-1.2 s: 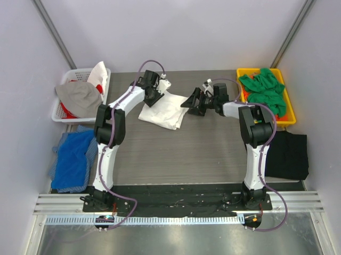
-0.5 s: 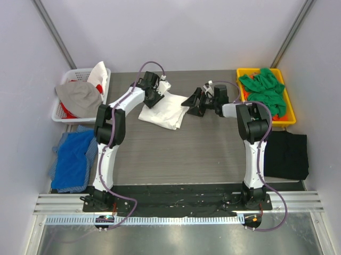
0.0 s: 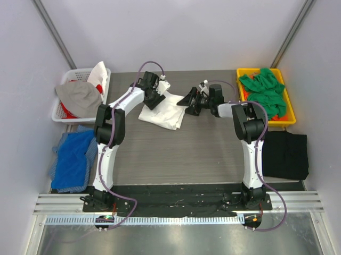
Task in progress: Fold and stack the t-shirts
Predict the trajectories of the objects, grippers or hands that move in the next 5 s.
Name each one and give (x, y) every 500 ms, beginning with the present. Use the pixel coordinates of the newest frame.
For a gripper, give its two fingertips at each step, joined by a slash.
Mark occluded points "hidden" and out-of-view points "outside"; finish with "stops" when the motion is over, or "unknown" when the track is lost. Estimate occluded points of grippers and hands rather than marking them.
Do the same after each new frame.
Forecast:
white folded t-shirt: (164, 109) (164, 110) (163, 111) (162, 112) (169, 116) (196, 123) (224, 131) (251, 142) (273, 151) (282, 156) (284, 156)
robot's left gripper: (147, 101)/(154, 108) (148, 101)/(155, 109) (148, 102)/(155, 109) (148, 102)/(155, 110) (149, 106)/(156, 113) (145, 106)/(151, 114) (143, 104)/(150, 112) (142, 109)/(149, 117) stops
robot's right gripper: (177, 105)/(182, 112) (176, 106)/(181, 113) (173, 107)/(179, 114) (169, 114)/(172, 117) (181, 118)/(182, 118) (211, 123)/(211, 123) (233, 131)/(234, 131) (260, 138)/(261, 138) (291, 151)/(293, 151) (305, 158)/(306, 158) (308, 157)/(309, 158)

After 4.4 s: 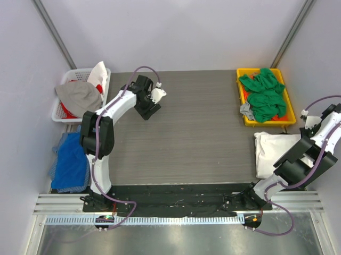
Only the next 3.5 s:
robot's left gripper: (142, 111)/(149, 119) (142, 111)/(149, 119) (143, 111)/(149, 119) (141, 111)/(148, 120) (127, 96)/(144, 102) (118, 100)/(137, 102) stops
robot's right gripper: (302, 157)/(303, 158) (309, 158)/(310, 158) (295, 147)/(307, 147) (289, 134)/(310, 132) (249, 101)/(270, 98) (212, 105)/(230, 98) (202, 99)/(219, 92) (201, 100)/(218, 92)

